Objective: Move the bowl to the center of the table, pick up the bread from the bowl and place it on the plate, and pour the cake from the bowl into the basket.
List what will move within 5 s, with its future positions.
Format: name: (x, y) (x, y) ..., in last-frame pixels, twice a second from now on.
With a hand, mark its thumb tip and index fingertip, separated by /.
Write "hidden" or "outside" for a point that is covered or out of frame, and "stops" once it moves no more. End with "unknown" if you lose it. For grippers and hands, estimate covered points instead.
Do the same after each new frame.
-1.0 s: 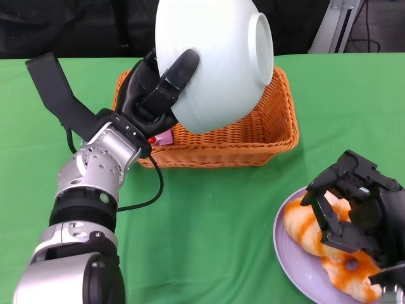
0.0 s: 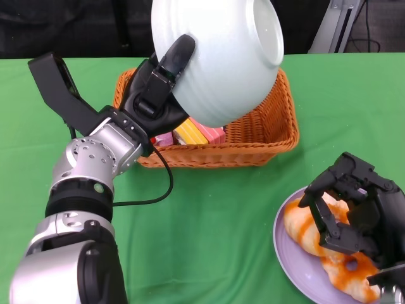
pale blue bowl: (214, 52) (215, 48) (207, 44) (205, 37) (200, 37) (193, 36) (181, 39) (180, 52) (182, 81) (172, 148) (162, 214)
left robot hand: (189, 38)/(185, 38) (191, 36)/(185, 36) (184, 33)/(177, 33) (193, 42)/(182, 38) (198, 79)/(184, 60) (191, 95)/(179, 70) (175, 110)/(172, 86) (160, 132)/(164, 119) (147, 166)/(153, 161) (128, 228)/(132, 222) (112, 277)/(116, 275)
right robot hand: (311, 194)/(300, 206) (311, 193)/(299, 205) (311, 193)/(299, 205) (311, 193)/(299, 205) (310, 195)/(299, 207) (312, 193)/(300, 205) (316, 185)/(304, 198) (320, 179)/(308, 193) (324, 174)/(311, 189) (328, 172)/(316, 186) (332, 170)/(318, 184)

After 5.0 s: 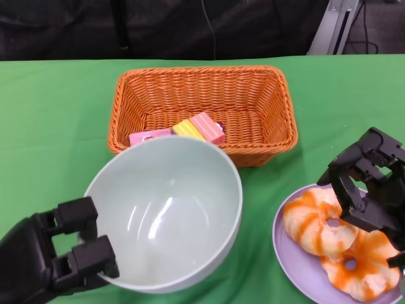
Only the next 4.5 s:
pale blue bowl: (162, 214) (155, 229) (161, 213) stops
left robot hand: (112, 277)/(116, 275) (103, 282)/(108, 281) (113, 267)/(119, 265) (118, 272)/(137, 264) (115, 300)/(158, 248) (109, 272)/(143, 205) (107, 172)/(106, 133) (88, 163)/(95, 155) (101, 173)/(105, 168) (121, 180)/(125, 175)
right robot hand: (332, 170)/(318, 184) (333, 170)/(318, 184) (333, 170)/(318, 184) (333, 171)/(319, 185) (333, 172)/(320, 186) (334, 172)/(319, 186) (337, 169)/(322, 183) (352, 155)/(335, 168) (356, 156)/(339, 170) (353, 159)/(337, 172)

